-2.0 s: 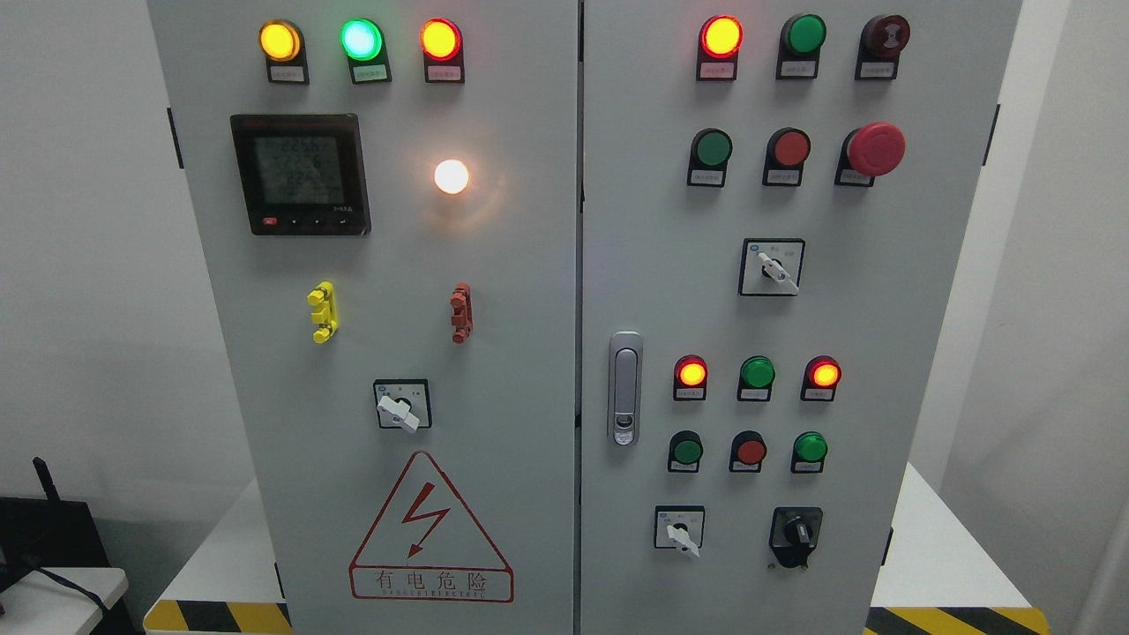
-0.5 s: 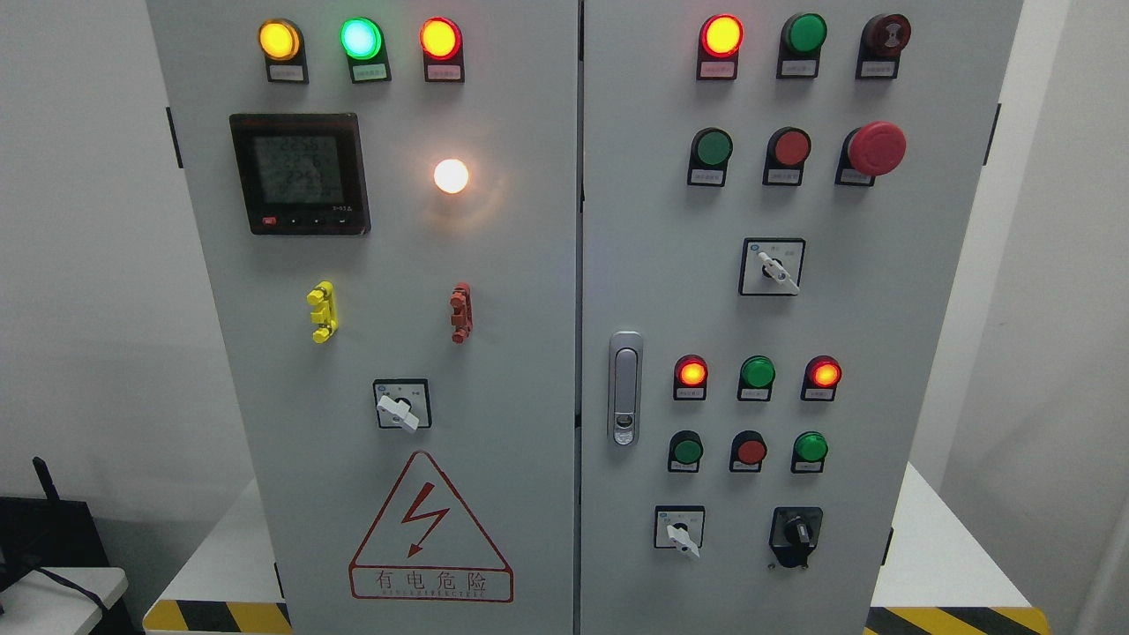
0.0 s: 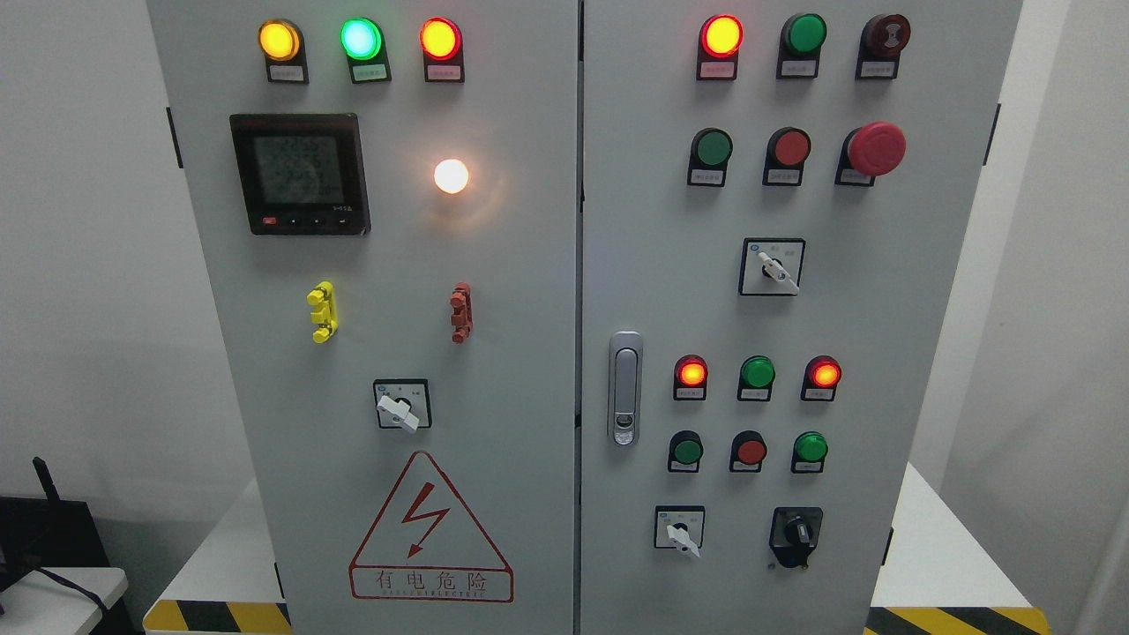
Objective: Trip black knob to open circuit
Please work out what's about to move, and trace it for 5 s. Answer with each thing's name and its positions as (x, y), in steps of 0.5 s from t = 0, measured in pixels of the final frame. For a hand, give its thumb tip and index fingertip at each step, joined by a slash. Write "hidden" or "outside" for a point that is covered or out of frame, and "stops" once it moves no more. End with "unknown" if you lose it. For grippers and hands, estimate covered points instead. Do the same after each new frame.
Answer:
right robot hand: outside (861, 633)/(903, 610) (827, 614)/(868, 582) (810, 601)/(853, 572) (796, 587)/(840, 559) (791, 576)/(829, 549) (788, 572)/(823, 546) (785, 569)/(818, 545) (782, 566)/(813, 544) stops

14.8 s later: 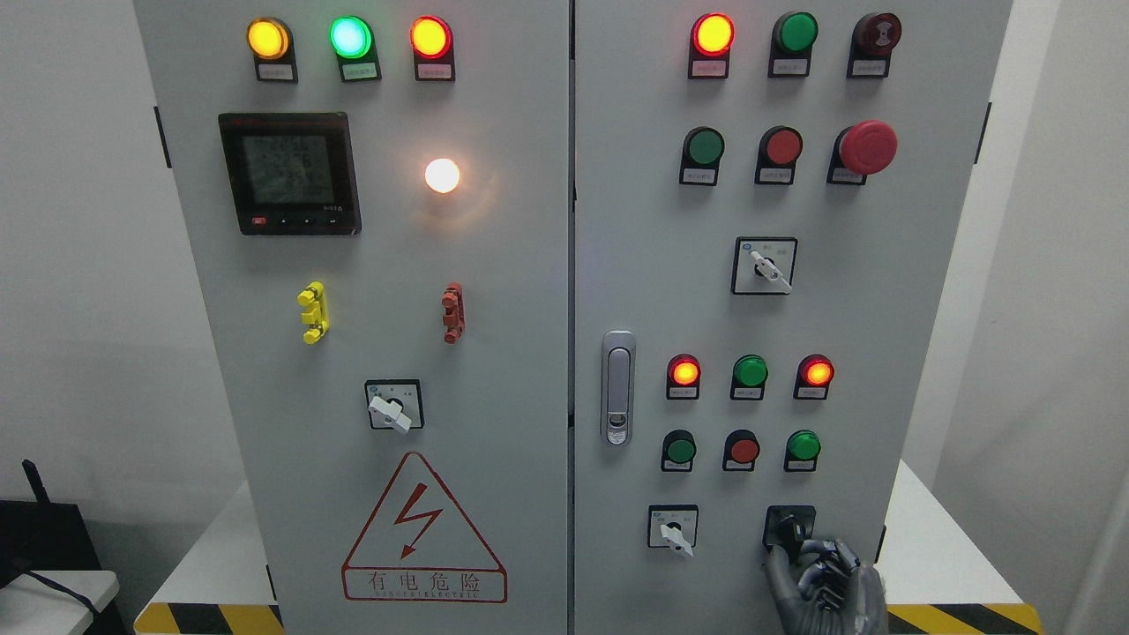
robot's right hand: (778, 581) (774, 582) (773, 582) (772, 583) (758, 584) (751, 586) (755, 584) (761, 581) stops

